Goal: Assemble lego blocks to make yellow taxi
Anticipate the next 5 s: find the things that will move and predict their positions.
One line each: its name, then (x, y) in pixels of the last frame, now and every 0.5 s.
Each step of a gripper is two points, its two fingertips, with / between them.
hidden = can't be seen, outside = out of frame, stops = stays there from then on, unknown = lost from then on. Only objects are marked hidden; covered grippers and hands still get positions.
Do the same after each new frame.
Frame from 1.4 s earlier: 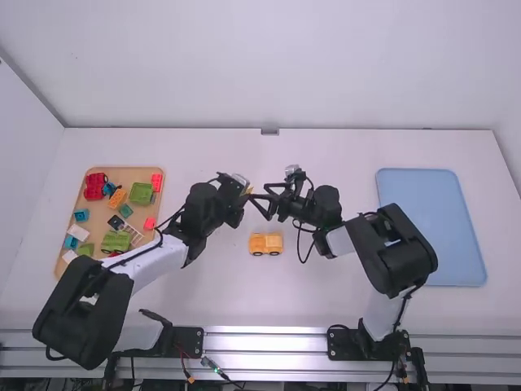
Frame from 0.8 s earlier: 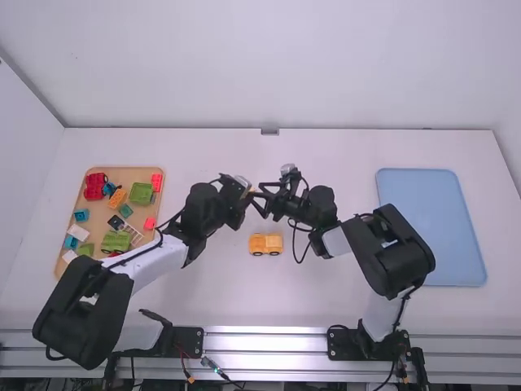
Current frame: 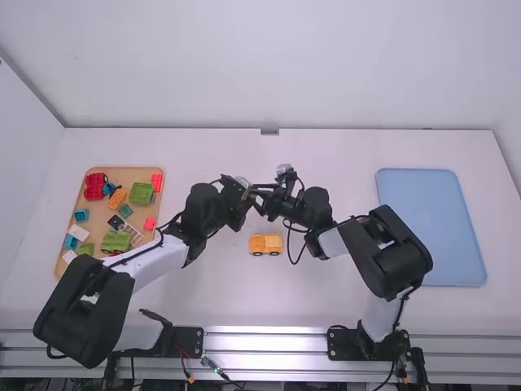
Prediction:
small yellow block: (246, 193) (249, 192) (252, 192) (256, 194) (262, 201) (255, 205) (254, 203) (254, 203) (254, 202) (250, 207) (236, 219)
robot's left gripper: (249, 196)/(254, 200) (249, 195)/(254, 199) (238, 190)/(263, 208) (234, 196)/(255, 214) (245, 188)/(251, 218) (252, 188)/(256, 217) (253, 192)/(256, 214) (259, 197)/(261, 216) (260, 203)/(260, 211) (257, 205)/(259, 212) (231, 223)/(235, 230)
robot's right gripper: (245, 192)/(252, 187) (247, 190)/(252, 187) (249, 189)/(253, 185) (265, 177)/(267, 172) (262, 199)/(261, 191) (254, 206)/(252, 198) (253, 203)/(252, 195) (253, 203)/(252, 195) (253, 202)/(252, 194) (257, 208)/(254, 180) (274, 185)/(283, 172)

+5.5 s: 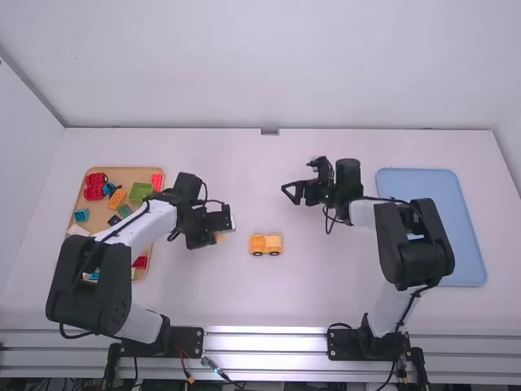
small yellow block: (218, 235) (232, 243) hidden hidden hidden hidden hidden hidden (226, 248) stops
robot's left gripper: (214, 232)/(215, 241) (226, 243)/(228, 251) (217, 227)/(226, 227) (215, 238)/(220, 231) (225, 248)/(226, 240) (226, 252)/(227, 243) (228, 253)/(228, 245) (228, 259)/(231, 237) (225, 258)/(230, 233) (210, 223)/(227, 203) (199, 189)/(224, 189)
robot's right gripper: (282, 186)/(301, 182) (291, 178)/(319, 174) (302, 173)/(330, 171) (302, 174)/(330, 172) (302, 176)/(330, 174) stops

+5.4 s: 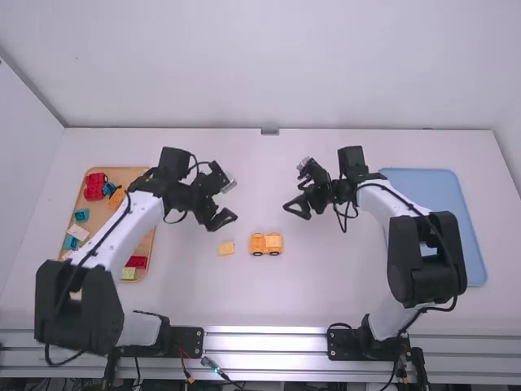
robot's left gripper: (220, 191)/(236, 214) (228, 224)/(232, 259) (234, 235)/(233, 268) (230, 228)/(229, 260) (228, 230)/(232, 262) (231, 235)/(233, 262) (231, 237)/(232, 257) (230, 240)/(232, 256) (230, 243)/(231, 254) (230, 243)/(231, 252) (230, 240)/(231, 249)
robot's right gripper: (285, 205)/(299, 186) (279, 225)/(278, 195) (266, 227)/(265, 195) (270, 236)/(271, 205) (270, 235)/(272, 205) (270, 236)/(272, 206) (270, 237)/(272, 206) (273, 250)/(277, 220) (274, 252)/(277, 222) (267, 255)/(270, 226) (266, 254)/(269, 227)

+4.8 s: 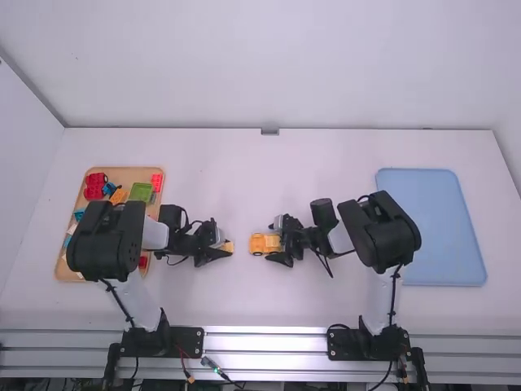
small yellow block: (225, 247) (225, 242) (237, 240) (248, 239) (255, 237) stops
robot's left gripper: (230, 244)/(231, 253) (230, 240)/(231, 249) (233, 234)/(233, 243) (249, 236)/(248, 245) (259, 231)/(259, 241) (262, 232)/(261, 241) (263, 233)/(262, 242) (263, 233)/(262, 244) (260, 219)/(260, 245) (257, 234)/(257, 234) (261, 238)/(261, 238)

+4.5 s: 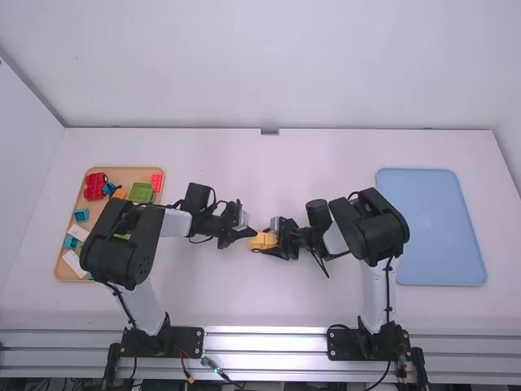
robot's left gripper: (257, 234)/(257, 234) (261, 238)/(261, 238) (262, 238)/(262, 238) (260, 230)/(260, 230) (222, 179)/(242, 200) (185, 192)/(211, 194) (111, 182)/(144, 172) (86, 186)/(118, 185) (101, 191)/(117, 196) (106, 199)/(120, 203) (110, 200)/(123, 204)
robot's right gripper: (262, 250)/(263, 233) (262, 250)/(263, 233) (263, 249)/(264, 232) (263, 250)/(264, 233) (262, 253)/(265, 225) (282, 257)/(293, 230) (293, 235)/(308, 206) (302, 226)/(320, 197) stops

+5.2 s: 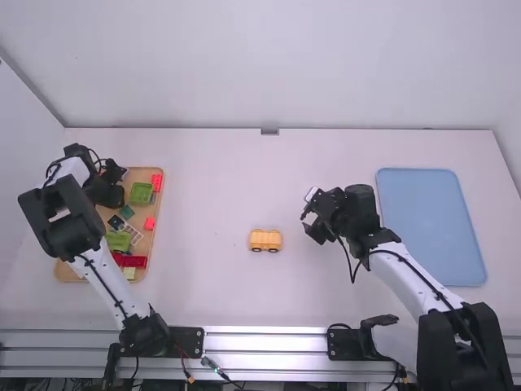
orange-yellow curved brick: hidden hidden (179, 165) (208, 174) (257, 189) (267, 194) (269, 194) (288, 183) (298, 193) hidden (311, 242)
robot's left gripper: (114, 202)/(122, 205) (107, 193)/(116, 194) (127, 160)/(136, 162) (234, 178)/(238, 184) (269, 192)/(270, 201) (270, 195)/(271, 203) (269, 184)/(272, 214) (245, 179)/(264, 199) (241, 176)/(261, 195) (224, 174)/(244, 193) (195, 169)/(217, 184)
robot's right gripper: (304, 222)/(323, 195) (299, 208)/(322, 182) (285, 188)/(308, 163) (280, 194)/(288, 166) (268, 202)/(267, 180) (265, 197)/(265, 188) (266, 196)/(265, 188) (287, 178)/(288, 173) (294, 195)/(301, 190) (310, 230)/(313, 222) (306, 245)/(307, 236)

